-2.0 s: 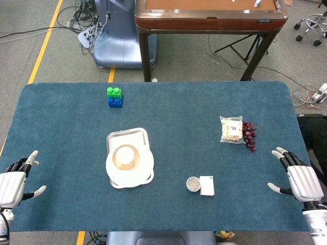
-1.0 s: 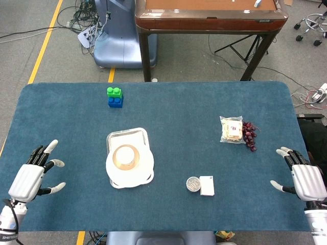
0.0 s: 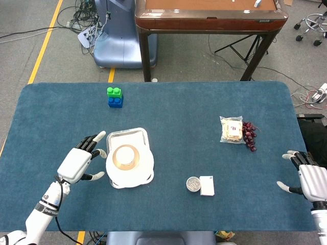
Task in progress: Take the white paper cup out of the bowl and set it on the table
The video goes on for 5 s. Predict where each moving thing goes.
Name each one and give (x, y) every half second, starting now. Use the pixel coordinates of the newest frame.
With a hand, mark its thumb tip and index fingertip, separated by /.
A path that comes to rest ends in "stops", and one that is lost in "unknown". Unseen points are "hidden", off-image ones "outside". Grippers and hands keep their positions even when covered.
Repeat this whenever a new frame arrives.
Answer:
left robot hand: (104, 173)/(106, 157) (114, 172)/(118, 157) (122, 173)/(126, 158) (126, 171)/(128, 159) (127, 169)/(129, 158) (129, 168)/(130, 157) (130, 167)/(130, 158) (131, 166)/(131, 157) (132, 166)/(131, 158) (130, 165)/(129, 157) (128, 165)/(127, 157)
right robot hand: (277, 182)/(283, 156) (279, 183)/(285, 158) (283, 184)/(288, 158) (284, 184)/(289, 159) (285, 183)/(290, 159) (287, 183)/(293, 159) (287, 183)/(293, 159) (288, 183)/(295, 160) stops

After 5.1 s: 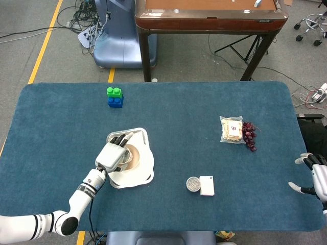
white paper cup: (122, 155) (120, 154) (116, 153) (107, 153) (93, 154) (85, 155) (82, 157) (82, 158) stops
left robot hand: (127, 165)/(126, 157) (124, 164)/(123, 156) (120, 163)/(118, 155) (113, 162)/(111, 155) (102, 160)/(100, 155) (94, 158)/(91, 154) (91, 158)/(87, 154) (89, 160)/(86, 155) (86, 164)/(84, 158) (76, 170)/(75, 155) (64, 175)/(63, 150)

